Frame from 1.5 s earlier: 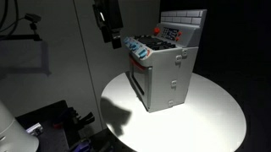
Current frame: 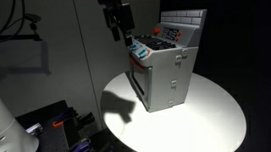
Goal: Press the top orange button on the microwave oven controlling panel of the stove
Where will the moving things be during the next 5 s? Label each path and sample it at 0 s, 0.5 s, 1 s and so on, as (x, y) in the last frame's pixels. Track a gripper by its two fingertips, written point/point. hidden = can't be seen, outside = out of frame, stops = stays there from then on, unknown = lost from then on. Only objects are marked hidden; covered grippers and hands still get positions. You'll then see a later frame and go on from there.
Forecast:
black robot gripper: (117, 41)/(129, 45) (130, 37)/(141, 42) (143, 34)/(153, 38) (157, 31)/(168, 34) (159, 31)/(170, 33) (163, 32)/(173, 35) (167, 33)/(177, 36) (172, 31)/(180, 36) (174, 32)/(182, 37) (175, 33)/(183, 38) (177, 34)/(184, 39)

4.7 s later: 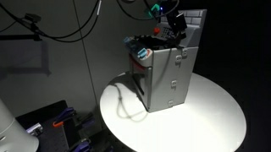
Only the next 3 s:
black robot gripper: (176, 34)/(183, 38) (177, 34)/(185, 39) (178, 34)/(186, 39) (179, 34)/(187, 39) (174, 33)/(182, 37) (160, 32)/(168, 36) (150, 31)/(158, 34)

